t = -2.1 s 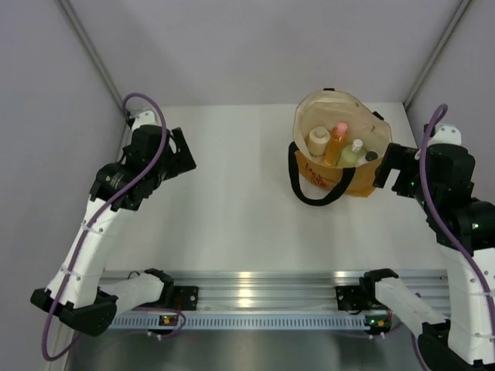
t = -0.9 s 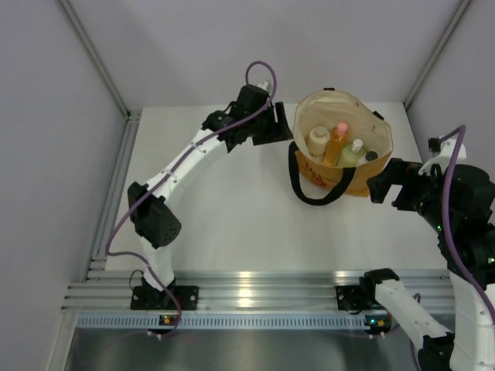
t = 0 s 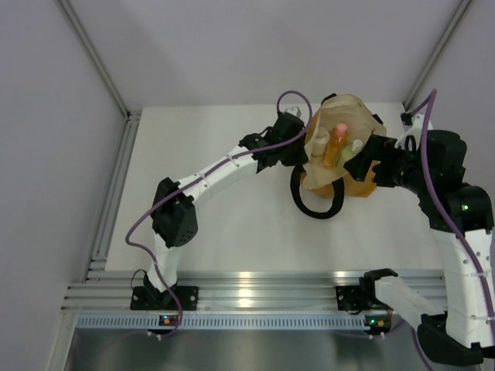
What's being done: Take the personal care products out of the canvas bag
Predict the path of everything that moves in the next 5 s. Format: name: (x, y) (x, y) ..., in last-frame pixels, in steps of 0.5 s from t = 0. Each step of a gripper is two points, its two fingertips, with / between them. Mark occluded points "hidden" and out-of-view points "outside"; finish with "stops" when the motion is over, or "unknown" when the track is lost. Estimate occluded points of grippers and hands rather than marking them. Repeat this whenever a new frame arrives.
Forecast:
cream bottle: (317, 145) (316, 146) (316, 146) (316, 145) (316, 145) (316, 145) (316, 145) (316, 145) (317, 145) (322, 141) (329, 136)
left gripper: (306, 162)/(305, 157) (299, 158)/(299, 154) (300, 152)/(300, 148) (300, 148)/(300, 144) stops
right gripper: (350, 170)/(374, 181) (321, 144)/(341, 149) (313, 136)/(331, 140) (309, 135)/(328, 141) (308, 135)/(327, 142) (308, 136)/(327, 143) (308, 138)/(326, 144) (309, 138)/(326, 144) (311, 138)/(327, 143) (317, 133)/(333, 138) (326, 126)/(342, 133)

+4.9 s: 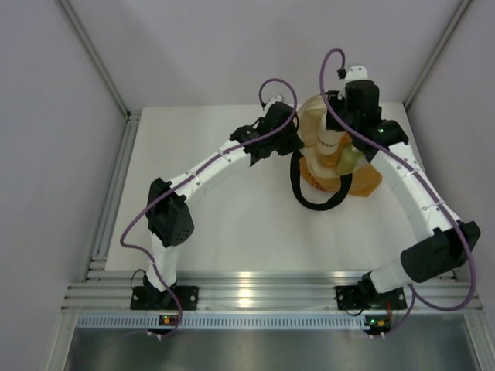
cream bottle: (329, 134) (328, 155) (313, 184) (272, 232) (264, 236) stops
right gripper: (326, 124)/(342, 130) (325, 139)/(342, 152) (310, 167)/(326, 183) (268, 222)/(274, 233) (258, 229)/(270, 241) (274, 206)/(293, 217) (323, 149)/(343, 154) (331, 137)/(350, 142) stops

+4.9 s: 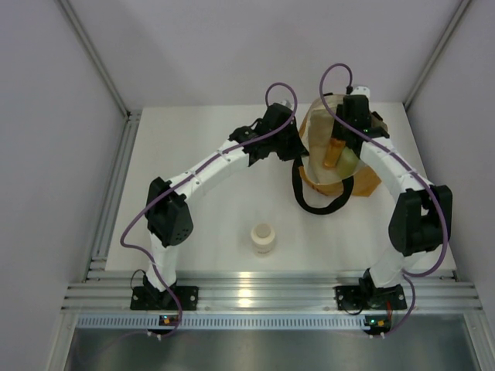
orange bottle with pink cap: (336, 145) (336, 147) (334, 138) (332, 160) (311, 196) (295, 213) (284, 216) (281, 219) stops
left gripper: (307, 156)/(307, 151) (308, 156)/(308, 151) (308, 156)/(308, 151) (308, 156)/(308, 151) (308, 156)/(308, 151) (308, 155)/(308, 151) (308, 155)/(308, 151) (308, 155)/(308, 151) (308, 155)/(308, 151) (310, 158)/(310, 153) (314, 163)/(314, 159)
right gripper: (333, 136)/(346, 141) (333, 137)/(346, 141) (335, 124)/(346, 134) (335, 140)/(347, 153) (310, 176)/(322, 186) (290, 198)/(300, 207) (278, 205)/(287, 214) (271, 206)/(287, 221) (278, 176)/(293, 195) (325, 161)/(342, 169) (339, 176)/(357, 182)

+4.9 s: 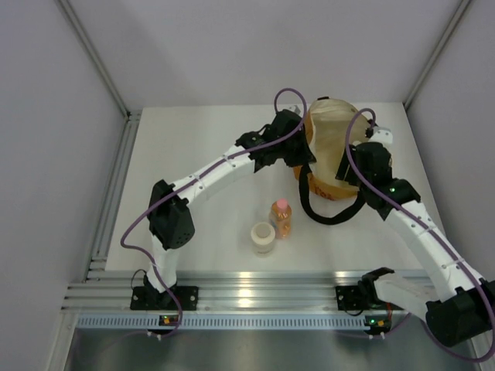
green pump bottle: (350, 162) (349, 162) (349, 162) (349, 161) (348, 160) (346, 159) (344, 157) (339, 148) (328, 161) (319, 201) (309, 225)
right gripper: (338, 178)/(356, 184) (341, 165)/(361, 171) (339, 150)/(359, 158) (341, 150)/(359, 157) (344, 149)/(357, 155) (344, 148)/(357, 153) (343, 146)/(356, 151) (341, 138)/(353, 145) (329, 143)/(342, 156) (318, 186)/(331, 198) (306, 213)/(317, 223)

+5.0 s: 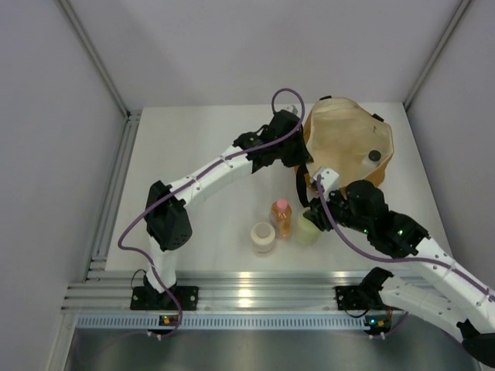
green pump bottle: (309, 226) (304, 232) stops
left gripper: (312, 163)/(312, 158) (312, 163)/(312, 158) (312, 163)/(312, 158) (312, 163)/(312, 158) (311, 165)/(311, 160) (308, 169)/(308, 164) (306, 170)/(306, 165) stops
right gripper: (305, 214)/(316, 225) (298, 221)/(312, 236) (301, 204)/(314, 222) (325, 176)/(341, 188) (343, 167)/(363, 172) (347, 163)/(368, 168) (350, 161)/(370, 167) (351, 162)/(368, 167) (353, 164)/(367, 168) (353, 163)/(365, 167) (352, 159)/(364, 164)

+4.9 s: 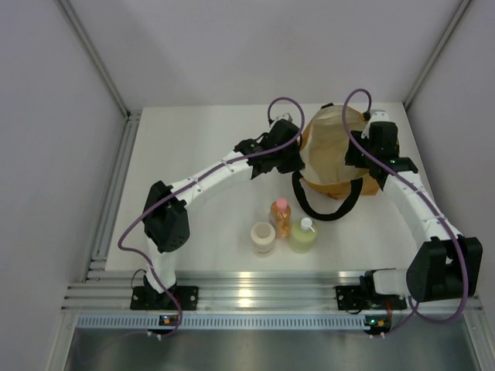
clear bottle with black cap: (360, 165) (354, 157) (358, 141) (353, 130) (306, 136) (257, 160) (246, 198) (241, 206) stops
left gripper: (303, 169)/(303, 164) (303, 168)/(303, 163) (312, 157)/(305, 137) (306, 144)/(291, 112) (231, 128)/(211, 97) (180, 155)/(157, 126) (173, 161)/(150, 130) (171, 161)/(149, 130) (171, 161)/(151, 131) (175, 161)/(157, 130) (181, 159)/(163, 123)
right gripper: (352, 161)/(364, 165) (353, 150)/(364, 155) (358, 137)/(369, 145) (353, 129)/(363, 140) (306, 139)/(317, 146) (256, 160)/(266, 167) (242, 193)/(252, 199) (237, 199)/(247, 206) (235, 198)/(243, 212) (237, 188)/(245, 207) (275, 153)/(294, 161)

